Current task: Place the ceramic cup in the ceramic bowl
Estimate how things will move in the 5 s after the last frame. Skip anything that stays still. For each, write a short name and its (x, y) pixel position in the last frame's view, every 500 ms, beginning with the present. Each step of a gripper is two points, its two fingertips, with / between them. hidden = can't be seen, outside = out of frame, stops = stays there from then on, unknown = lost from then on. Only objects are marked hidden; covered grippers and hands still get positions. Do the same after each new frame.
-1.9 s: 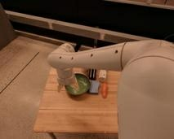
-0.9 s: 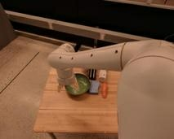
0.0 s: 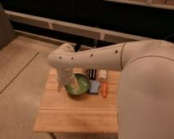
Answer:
robot's right gripper: (60, 91)/(77, 90) (66, 83)/(82, 80) (74, 67)/(90, 63) (74, 68)/(89, 65) (79, 66)/(93, 63) (82, 55)/(95, 52) (82, 55)/(96, 51) (84, 54)/(97, 52) (82, 57)/(95, 55) (80, 58)/(93, 56) (83, 61)/(94, 59)

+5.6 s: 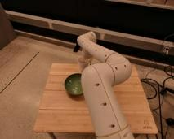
pale ceramic cup: (84, 64) (75, 54) (69, 47) (73, 55) (74, 59) (68, 66) (67, 73) (68, 75) (69, 76) (70, 81) (72, 83)
robot's right gripper: (88, 63)/(89, 62) (82, 51)/(83, 51) (72, 45)/(73, 44) (79, 53)/(80, 53) (79, 58)/(81, 58) (71, 63)/(73, 63) (73, 70)/(74, 70) (73, 73)/(74, 73) (73, 74)/(74, 74) (75, 79)/(76, 78) (74, 82)/(80, 81)

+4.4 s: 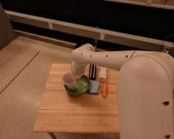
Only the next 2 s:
robot's right gripper: (74, 78)/(75, 78) (75, 81)/(79, 81) (71, 82)/(84, 81) (69, 81)/(84, 79) (67, 77)/(83, 74)

